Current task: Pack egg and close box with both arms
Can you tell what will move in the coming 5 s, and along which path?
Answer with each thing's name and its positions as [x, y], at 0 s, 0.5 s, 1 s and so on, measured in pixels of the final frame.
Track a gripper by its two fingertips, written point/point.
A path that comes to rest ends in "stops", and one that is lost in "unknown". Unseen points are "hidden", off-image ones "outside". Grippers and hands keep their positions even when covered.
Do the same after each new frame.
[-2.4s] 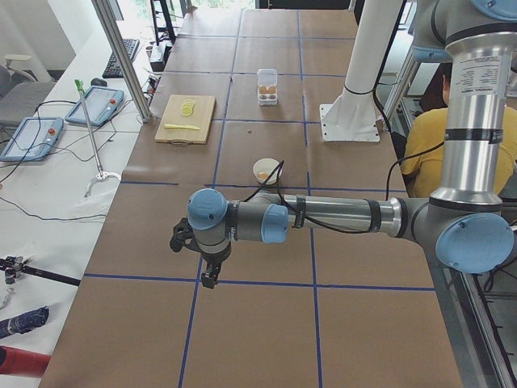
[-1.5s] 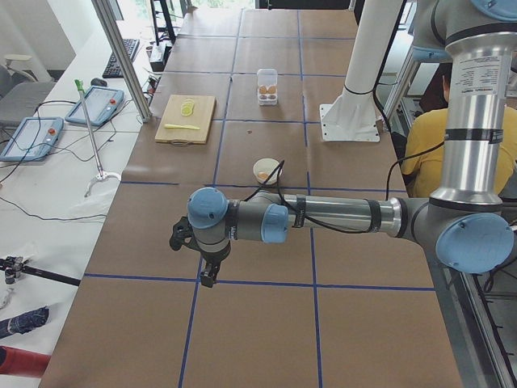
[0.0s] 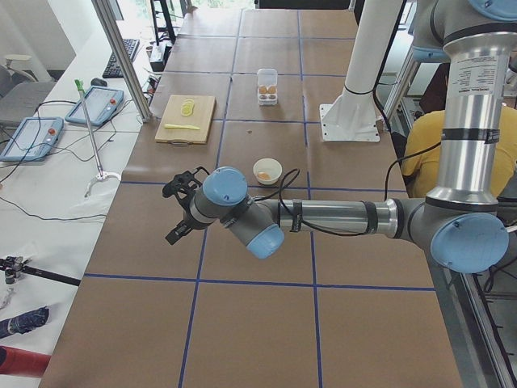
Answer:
robot's left gripper: [174, 237]/[197, 219] [189, 213]/[209, 196] [219, 185]/[235, 168] [247, 172]/[258, 156] [257, 175]/[264, 161] [260, 176]/[266, 163] [262, 178]/[269, 165] [262, 180]/[269, 167] [262, 179]/[268, 167] [260, 178]/[266, 166] [260, 174]/[265, 166]

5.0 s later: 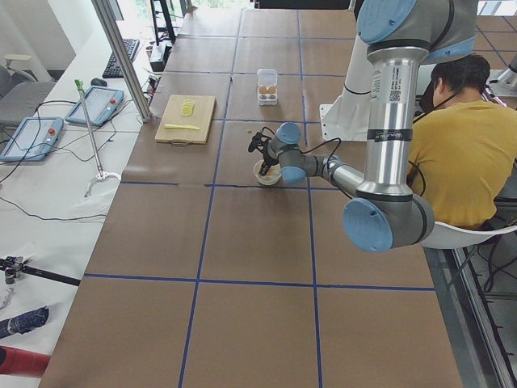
brown egg: [263, 172] [254, 159] [247, 138] [242, 101] [250, 83] [257, 83] [262, 86] [267, 90] [269, 90] [271, 94] hidden
robot's left gripper: [260, 174]/[265, 166] [257, 165]/[262, 157] [243, 137]/[249, 130] [239, 98]/[246, 92] [249, 79]/[256, 74] [257, 83]/[264, 79] [261, 88]/[268, 84] [266, 89]/[273, 85] [267, 89]/[274, 84] [266, 89]/[276, 83] [265, 86]/[276, 79]

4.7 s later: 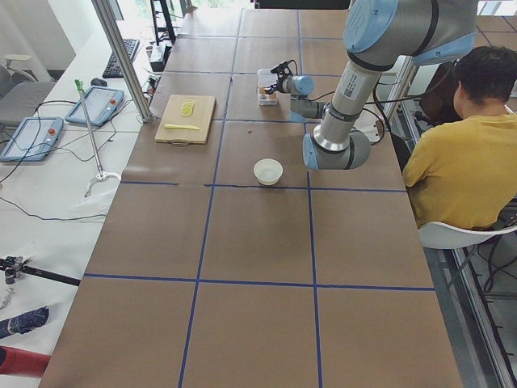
robot's left gripper: [266, 89]/[277, 82] [262, 83]/[274, 76] [254, 91]/[268, 83] [237, 111]/[250, 102] [196, 139]/[213, 130] [178, 214]/[195, 199] [200, 290]/[212, 265] [226, 311]/[234, 280] [221, 306]/[230, 275] [215, 302]/[225, 271] [215, 301]/[224, 270]
robot's right gripper: [256, 10]/[252, 4] [256, 10]/[252, 4] [256, 10]/[253, 5] [257, 11]/[253, 5] [256, 11]/[253, 5] [259, 12]/[256, 5] [261, 12]/[258, 5] [260, 13]/[258, 6] [257, 26]/[255, 19] [258, 40]/[256, 33] [267, 57]/[267, 56]

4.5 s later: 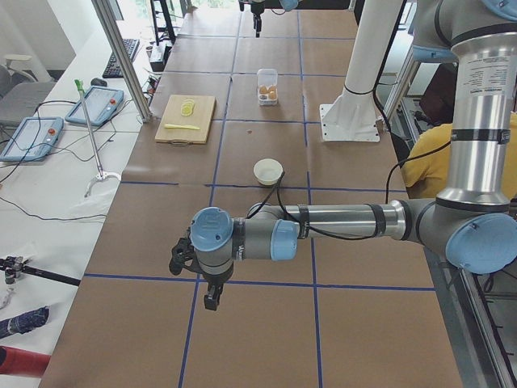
robot's left gripper: [216, 302]/[225, 271] [215, 301]/[224, 270] [215, 301]/[224, 270] [215, 301]/[224, 270] [218, 304]/[227, 273] [217, 305]/[226, 274] [210, 291]/[221, 262] [214, 289]/[226, 261] stops
robot's right gripper: [258, 39]/[256, 32] [266, 55]/[266, 54] [274, 72]/[274, 72] [273, 77]/[273, 77] [264, 69]/[264, 69] [255, 45]/[255, 45] [252, 19]/[252, 19] [258, 11]/[257, 9] [265, 12]/[263, 5] stops

